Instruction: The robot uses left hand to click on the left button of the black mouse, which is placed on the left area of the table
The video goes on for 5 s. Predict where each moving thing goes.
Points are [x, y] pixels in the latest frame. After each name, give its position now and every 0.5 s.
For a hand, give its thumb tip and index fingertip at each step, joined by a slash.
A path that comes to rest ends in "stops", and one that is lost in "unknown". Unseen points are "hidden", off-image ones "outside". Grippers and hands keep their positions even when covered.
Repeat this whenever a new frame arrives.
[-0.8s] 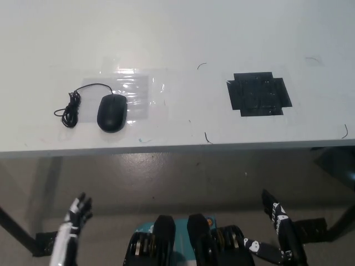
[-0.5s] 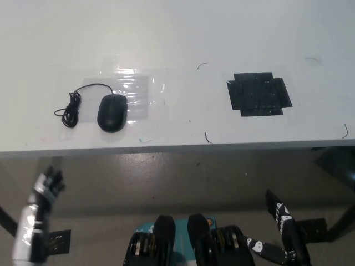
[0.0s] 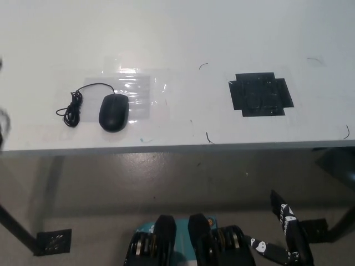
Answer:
left robot hand: outside outside [110, 34]/[96, 44] [137, 63]/[122, 77] [136, 68]/[114, 84] [128, 57]/[105, 74] [125, 58]/[101, 76] [130, 73]/[104, 89] [131, 79]/[105, 94] [131, 84]/[105, 99] [131, 81]/[106, 95]
right robot hand: [242, 237]/[272, 191] [245, 240]/[275, 195] [249, 243]/[280, 197] [255, 245]/[285, 198] [257, 249]/[287, 201] [258, 248]/[288, 201] [258, 248]/[289, 201] stops

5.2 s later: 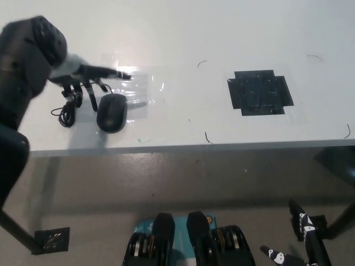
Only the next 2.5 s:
left robot hand: [131, 76]/[107, 91] [113, 23]/[104, 39] [123, 134]/[125, 145] [133, 246]/[135, 255] [114, 233]/[118, 241] [99, 221]/[105, 228]
right robot hand: [261, 248]/[291, 199] [261, 253]/[290, 205] [259, 260]/[288, 212] [254, 261]/[283, 214] [247, 260]/[276, 213] [242, 256]/[271, 209]

